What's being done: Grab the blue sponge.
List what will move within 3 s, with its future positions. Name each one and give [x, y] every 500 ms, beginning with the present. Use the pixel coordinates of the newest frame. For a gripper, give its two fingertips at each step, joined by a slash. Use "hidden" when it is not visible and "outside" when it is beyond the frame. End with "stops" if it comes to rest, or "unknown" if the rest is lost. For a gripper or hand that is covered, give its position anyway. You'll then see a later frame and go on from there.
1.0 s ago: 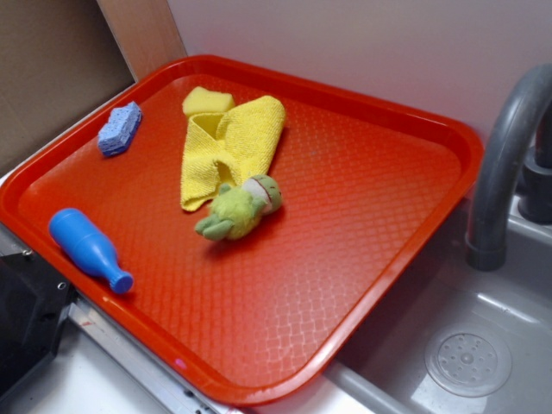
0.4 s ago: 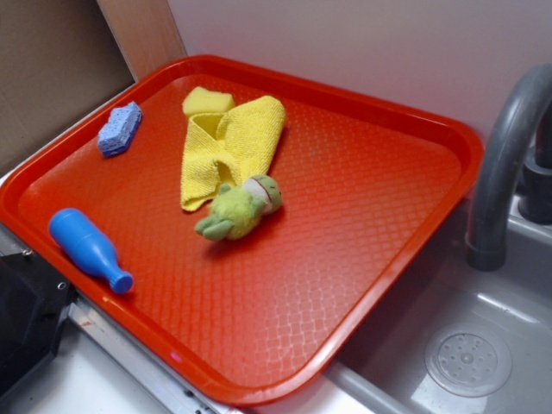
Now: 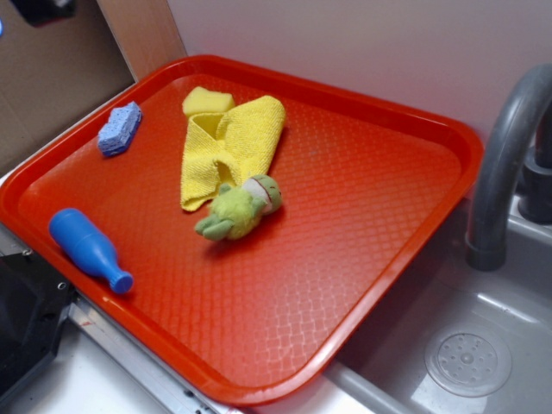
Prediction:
blue sponge: [120, 129] [120, 129] [119, 130] [117, 130] [116, 131] [110, 127] [104, 123]
robot's right gripper: [25, 43]/[86, 28] [85, 78]/[141, 63] [98, 103]/[151, 93] [99, 131]/[150, 122] [107, 144]/[156, 137] [116, 140]/[151, 136] [115, 139]/[149, 136]

